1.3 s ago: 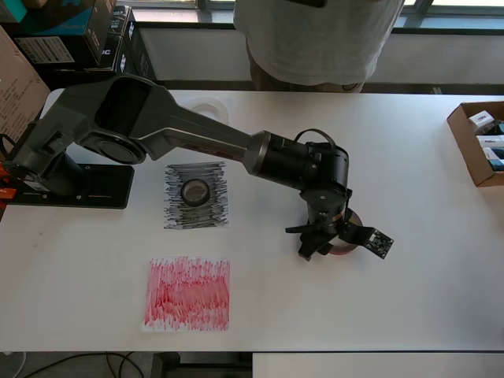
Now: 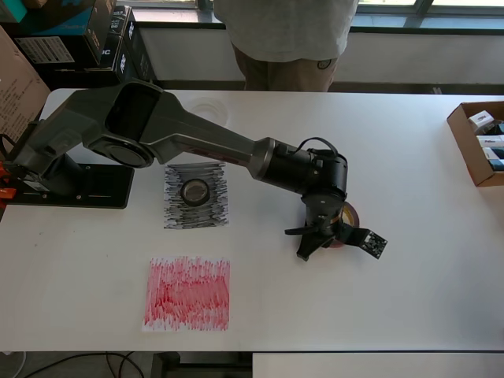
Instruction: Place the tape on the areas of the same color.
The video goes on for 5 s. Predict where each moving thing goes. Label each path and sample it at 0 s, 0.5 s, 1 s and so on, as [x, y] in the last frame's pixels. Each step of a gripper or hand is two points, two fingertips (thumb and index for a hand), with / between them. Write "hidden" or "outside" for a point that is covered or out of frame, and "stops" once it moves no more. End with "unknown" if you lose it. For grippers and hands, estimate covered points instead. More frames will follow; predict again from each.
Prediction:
red tape roll: [334, 223] [336, 220] [265, 252] [209, 284] [196, 287] [187, 296] [186, 295] [185, 289] stops
black smartphone: hidden [319, 46] [391, 111] [400, 124] stops
hand on the left: outside [299, 9]/[303, 42] [247, 70]/[247, 80] [229, 53]/[224, 61] [242, 58]/[237, 68] [248, 63]/[241, 74] [249, 65]/[243, 75] [249, 63]/[246, 72] [246, 64]/[249, 72] outside outside
hand on the right: outside [307, 14]/[334, 56] [370, 97]/[408, 106] [381, 108]/[419, 120] [381, 121]/[416, 136] [381, 135]/[411, 157] [381, 130]/[413, 155] [375, 120]/[403, 141] [354, 75]/[359, 79] [319, 41]/[327, 48] [276, 33]/[283, 42]
robot's right gripper: [324, 237]/[322, 242] [325, 232]/[323, 237] [259, 268]/[257, 274] [201, 308]/[198, 315] [193, 303]/[191, 309] [181, 322]/[180, 328] [187, 315]/[186, 321] [183, 308]/[182, 314] [184, 309]/[183, 315] [185, 310]/[184, 316] [186, 307]/[184, 320]

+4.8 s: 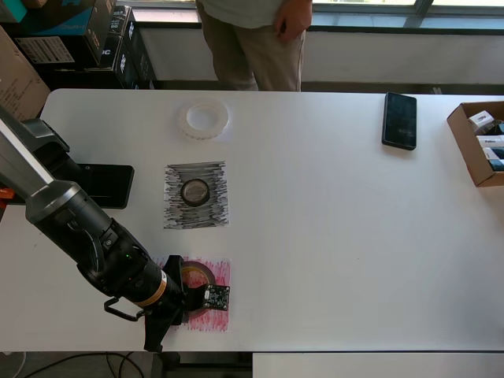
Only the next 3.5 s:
robot's right gripper: [186, 310]/[185, 317] [190, 312]/[187, 330] [209, 285]/[206, 305] [216, 115]/[218, 120] [154, 84]/[155, 85] [116, 94]/[116, 94] [122, 102]/[122, 102] [128, 106]/[128, 106]

